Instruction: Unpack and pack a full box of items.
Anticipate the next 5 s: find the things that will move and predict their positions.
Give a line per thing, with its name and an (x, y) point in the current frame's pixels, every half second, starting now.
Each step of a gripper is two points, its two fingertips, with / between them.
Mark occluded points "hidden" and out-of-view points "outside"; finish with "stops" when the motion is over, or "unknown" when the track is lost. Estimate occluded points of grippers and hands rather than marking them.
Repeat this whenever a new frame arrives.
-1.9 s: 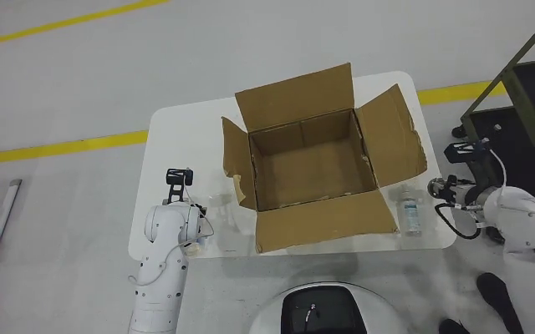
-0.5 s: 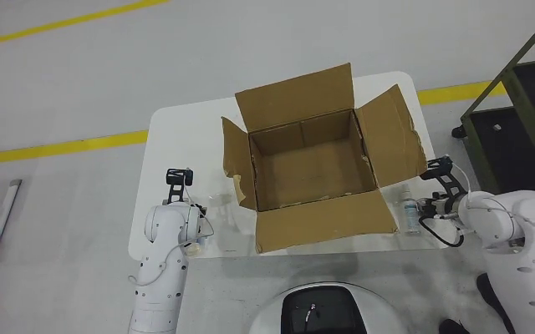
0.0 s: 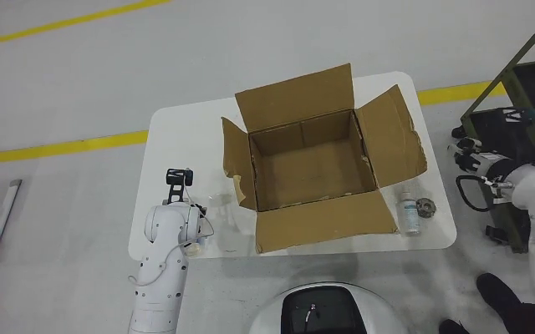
robot's left gripper: (162, 208)/(209, 210) (162, 208)/(208, 210) (160, 205)/(208, 207) (130, 173)/(188, 167) (137, 151)/(198, 145) (137, 151)/(202, 148) (148, 165)/(210, 171) (147, 177)/(206, 181) (154, 216)/(205, 218) (153, 230)/(202, 227) (160, 235)/(205, 229)
robot's right gripper: (446, 148)/(458, 148) (473, 77)/(474, 77) (424, 89)/(425, 88) (424, 89)/(425, 88) (424, 89)/(425, 88) (427, 94)/(428, 93) (418, 102)/(418, 102) (401, 103)/(402, 103) (399, 105)/(399, 105) (399, 107)/(400, 107) (396, 111)/(397, 111)

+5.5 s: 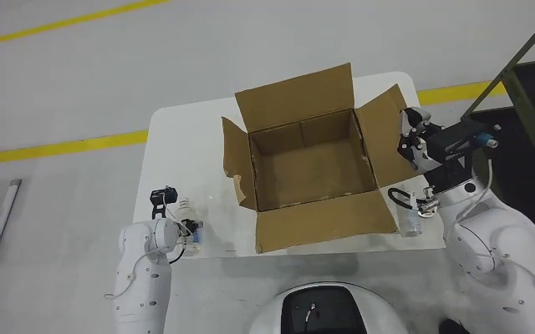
open cardboard box: (312, 160) (312, 160) (312, 160) (312, 160) (308, 161) (295, 163) (291, 164) (287, 164) (283, 165) (278, 167) (272, 170)
clear plastic water bottle: (189, 227) (188, 227) (182, 217) (177, 205) (174, 210) (163, 178) (197, 173) (232, 167) (266, 162) (265, 170) (269, 173)
robot's left gripper: (161, 231)/(204, 224) (176, 230)/(198, 227) (172, 220)/(193, 216) (168, 207)/(190, 204) (164, 212)/(186, 209) (156, 181)/(177, 176) (201, 163)/(219, 161) (204, 161)/(221, 159) (260, 164)/(279, 162) (257, 176)/(275, 173) (262, 176)/(281, 173)
robot's right gripper: (401, 110)/(401, 110) (411, 103)/(413, 102) (436, 95)/(481, 99) (405, 132)/(432, 140) (407, 142)/(407, 143) (390, 145)/(391, 145) (384, 146)/(385, 146) (384, 147)/(384, 147) (380, 152)/(381, 152) (382, 155)/(382, 155) (369, 165)/(370, 165)

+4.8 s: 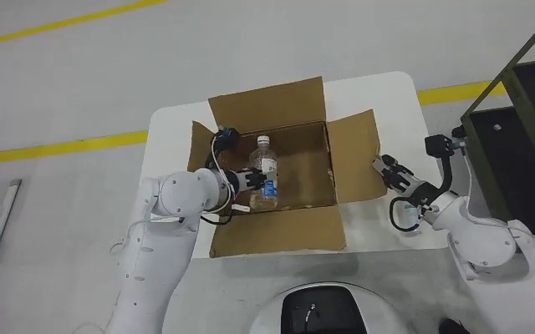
open cardboard box: (275, 169) (275, 171) (278, 172) (278, 172) (280, 172) (285, 172) (291, 172) stops
clear plastic water bottle: (264, 175) (265, 177) (260, 183) (260, 188) (262, 190) (266, 192) (276, 193) stops
robot's left gripper: (257, 177)/(276, 175) (251, 180)/(271, 177) (251, 182)/(271, 180) (251, 190)/(271, 188) (246, 194)/(274, 191) (239, 180)/(283, 176) (221, 170)/(268, 164) (192, 169)/(237, 156) (180, 145)/(229, 134) stops
robot's right gripper: (373, 162)/(373, 162) (375, 166)/(376, 166) (376, 166)/(376, 166) (375, 166)/(375, 166) (376, 167)/(376, 167) (381, 162)/(381, 162) (388, 148)/(388, 148) (385, 157)/(385, 157) (399, 131)/(422, 136) (420, 114)/(482, 99) (444, 146)/(445, 146)

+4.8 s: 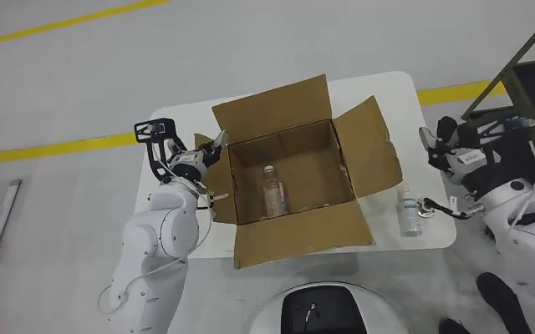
robot's right gripper: (417, 131)/(445, 121) (458, 190)/(458, 190) (447, 200)/(447, 200) (425, 203)/(426, 202) (406, 203)/(430, 199) (398, 213)/(426, 208) (395, 218)/(430, 212) (394, 218)/(424, 212) (393, 219)/(420, 214) (393, 219)/(419, 214) (389, 219)/(422, 213)

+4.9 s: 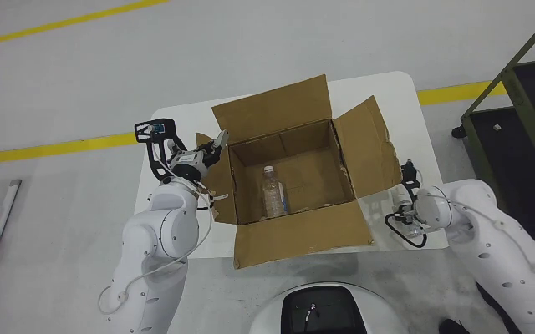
clear plastic water bottle: (274, 194) (274, 194) (274, 194) (274, 194) (274, 194) (274, 194) (274, 194) (274, 194) (268, 195) (263, 197) (262, 197)
small white spray bottle: (406, 212) (404, 210) (417, 179) (430, 148) (371, 152) (336, 165) (314, 165) (293, 173) (286, 180) (286, 182) (291, 182)
robot's left gripper: (177, 143)/(229, 133) (177, 143)/(229, 133) (177, 143)/(229, 133) (177, 143)/(229, 133) (150, 140)/(209, 133) (124, 147)/(191, 144) stops
robot's right gripper: (390, 219)/(422, 213) (392, 219)/(416, 214) (405, 200)/(418, 201) (431, 143)/(433, 148) (360, 152)/(365, 154) (321, 172)/(331, 172) (319, 164)/(329, 163) (284, 180)/(293, 177) (278, 187)/(288, 185) (269, 185)/(290, 182) (269, 156)/(277, 155)

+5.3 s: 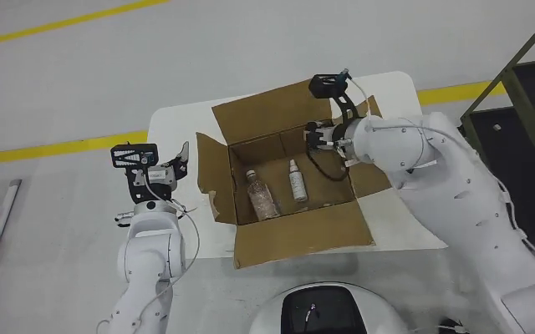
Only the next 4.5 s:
robot's right gripper: (304, 136)/(304, 136) (435, 125)/(436, 125) (440, 194)/(441, 194) (405, 200)/(460, 195) (410, 196)/(470, 187) (421, 198)/(451, 190) (420, 206)/(451, 198) (422, 211)/(448, 204) stops

